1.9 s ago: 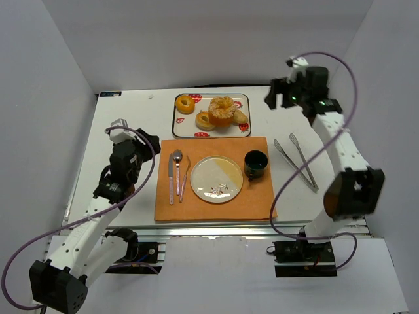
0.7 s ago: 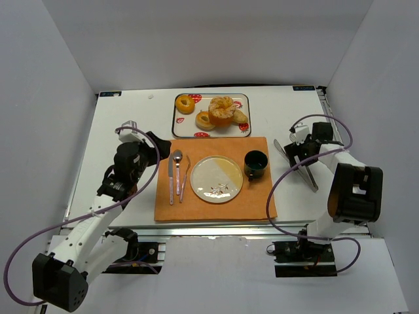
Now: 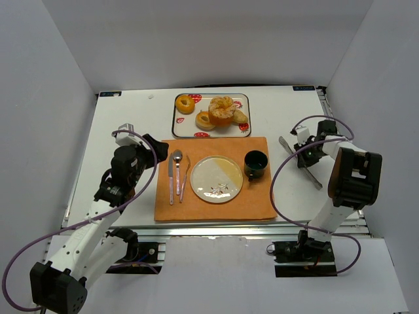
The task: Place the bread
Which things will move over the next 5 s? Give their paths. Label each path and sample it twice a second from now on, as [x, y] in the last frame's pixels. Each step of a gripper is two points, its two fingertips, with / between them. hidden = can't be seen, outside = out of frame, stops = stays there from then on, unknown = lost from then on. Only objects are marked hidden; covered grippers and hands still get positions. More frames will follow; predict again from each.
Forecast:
metal tongs: [301, 162] [291, 117] [266, 113] [255, 111] [256, 112] [250, 116] [249, 117] [253, 115] [252, 143] [253, 163] [253, 161]
large round crusted bread: [222, 111] [222, 111] [222, 111] [222, 111] [222, 111] [221, 111] [221, 111] [225, 108] [217, 143] [215, 169] [216, 174]
robot's right gripper: [300, 166]/[301, 166] [287, 121]/[289, 120] [258, 117]/[262, 118] [250, 115]/[255, 116] [251, 115]/[257, 116] [245, 120]/[251, 122] [245, 120]/[250, 122] [251, 117]/[251, 117] [245, 139]/[246, 139] [252, 169]/[253, 168] [251, 166]/[253, 164]

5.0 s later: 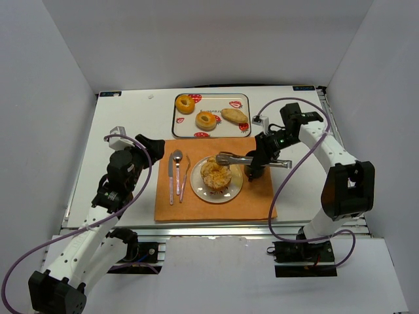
metal tongs: [253, 161] [250, 148] [244, 127] [240, 127] [236, 127] [233, 129] [236, 130] [248, 157] [259, 171] [259, 170] [260, 167]
pale-sided bagel: [206, 120] [206, 120] [206, 120] [206, 120] [206, 120] [203, 121] [203, 119] [203, 151] [214, 165] [215, 164] [217, 163]
robot's right gripper: [250, 166]/[253, 164] [247, 156]/[251, 153] [240, 131]/[244, 131] [234, 128]/[240, 130] [232, 129]/[238, 132] [227, 130]/[231, 133] [232, 130]/[232, 131] [247, 160]/[247, 160] [257, 176]/[257, 176] [256, 175]/[259, 173] [258, 172]/[262, 170]

